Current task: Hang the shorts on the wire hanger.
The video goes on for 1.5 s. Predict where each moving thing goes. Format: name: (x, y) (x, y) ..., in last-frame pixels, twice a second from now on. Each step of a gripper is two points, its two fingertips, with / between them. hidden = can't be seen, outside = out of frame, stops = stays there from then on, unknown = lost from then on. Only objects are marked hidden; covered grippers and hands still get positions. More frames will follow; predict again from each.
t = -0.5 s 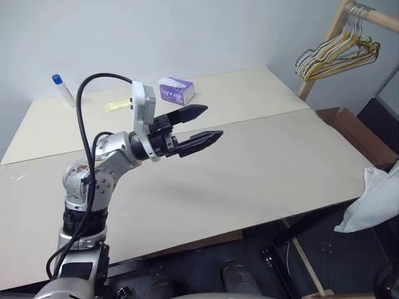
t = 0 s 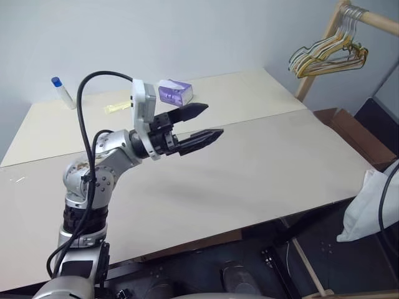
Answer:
white shorts: (375, 204) (375, 183) (380, 182) hidden
left gripper: (208, 105)/(224, 130) (213, 99)/(226, 125) (192, 115)/(209, 139) (160, 149)/(179, 171)
right gripper: outside outside (285, 109)/(277, 112) (243, 133)/(239, 140)

